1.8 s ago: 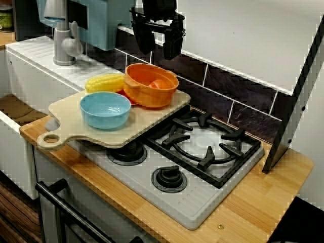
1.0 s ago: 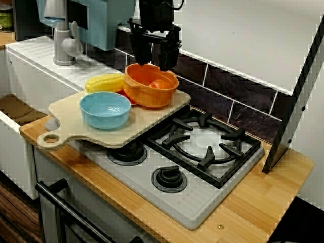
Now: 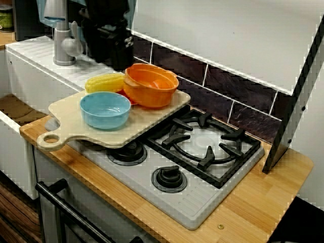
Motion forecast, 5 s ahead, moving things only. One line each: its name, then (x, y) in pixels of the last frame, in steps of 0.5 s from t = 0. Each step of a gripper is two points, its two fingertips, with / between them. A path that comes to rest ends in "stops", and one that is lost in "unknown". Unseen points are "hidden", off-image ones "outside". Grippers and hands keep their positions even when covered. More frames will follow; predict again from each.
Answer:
blue bowl: (105, 110) (105, 110) (105, 110) (105, 110) (105, 110) (105, 111) (104, 107) (109, 97) (126, 77) (138, 64) (163, 55)
black robot gripper: (99, 61)/(120, 70) (98, 82)/(117, 95) (104, 97)/(122, 113) (106, 102)/(124, 120) (107, 108)/(124, 128) (105, 115)/(122, 136) (109, 118)/(118, 129) (117, 111)/(121, 115) (137, 89)/(141, 93) (150, 75)/(155, 79) (176, 65)/(181, 69)

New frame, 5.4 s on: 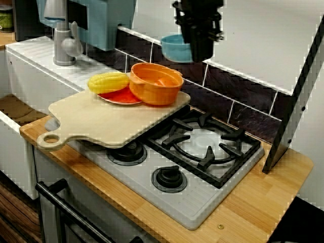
blue bowl: (183, 48) (203, 68) (218, 88) (213, 110) (202, 128) stops
black robot gripper: (197, 57)/(202, 61) (215, 80)/(219, 84) (227, 102)/(231, 107) (221, 128)/(226, 133) (209, 147)/(214, 153) (199, 135)/(214, 157) (195, 118)/(214, 138) (176, 98)/(195, 115) (157, 79)/(177, 93) (146, 67)/(167, 80) (136, 59)/(158, 71)

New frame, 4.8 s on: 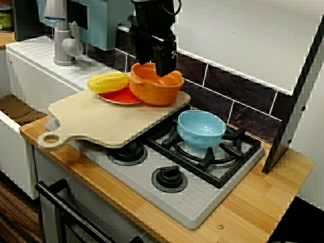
black robot gripper: (143, 64)/(165, 76) (129, 54)/(151, 65) (123, 55)/(146, 65) (118, 55)/(142, 65) (112, 56)/(137, 65) (116, 58)/(140, 66) (119, 59)/(144, 66) (121, 65)/(145, 72) (121, 71)/(144, 79) (124, 72)/(140, 78) (129, 74)/(135, 77)

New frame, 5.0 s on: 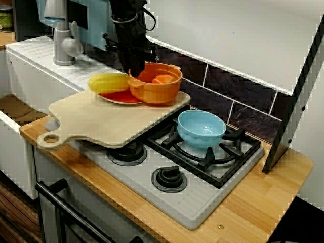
orange pot: (155, 83) (153, 82) (151, 77) (149, 72) (144, 74) (134, 84) (121, 94) (111, 103) (109, 106) (107, 110) (107, 110)
orange toy salmon sushi: (162, 84) (160, 83) (158, 77) (156, 72) (151, 74) (140, 84) (127, 95) (117, 105) (115, 110) stops
black robot gripper: (129, 74)/(135, 77) (126, 73)/(133, 75) (125, 67)/(132, 70) (124, 61)/(130, 64) (119, 63)/(126, 66) (111, 70)/(118, 73) (101, 78)/(107, 82) (92, 85)/(99, 89) (91, 85)/(98, 89) (85, 79)/(104, 92) (87, 71)/(107, 83)

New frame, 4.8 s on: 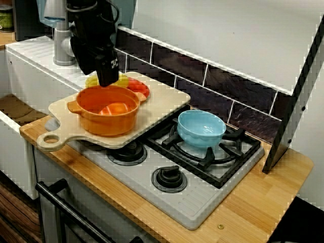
yellow toy corn: (107, 84) (107, 84) (107, 84) (107, 84) (107, 84) (107, 84) (108, 85) (108, 85) (107, 85) (111, 78) (118, 66)
black robot gripper: (88, 73)/(107, 86) (86, 67)/(106, 78) (84, 63)/(106, 72) (89, 65)/(113, 74) (98, 73)/(124, 82) (99, 76)/(122, 84) (101, 80)/(120, 86) (102, 82)/(119, 87) (100, 82)/(118, 87) (104, 74)/(122, 79) (111, 61)/(129, 66)

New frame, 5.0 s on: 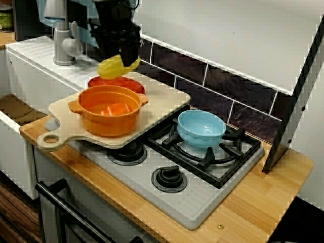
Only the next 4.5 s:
yellow toy corn: (118, 66) (142, 68) (166, 70) (184, 81) (196, 82) (201, 73) (197, 62) (194, 50) (185, 51) (169, 40)
black robot gripper: (111, 61)/(129, 66) (136, 63)/(152, 68) (160, 64)/(176, 70) (179, 76)/(195, 82) (191, 77)/(207, 83) (196, 67)/(212, 73) (191, 56)/(209, 62) (190, 43)/(209, 53) (183, 43)/(201, 56) (168, 33)/(185, 45)

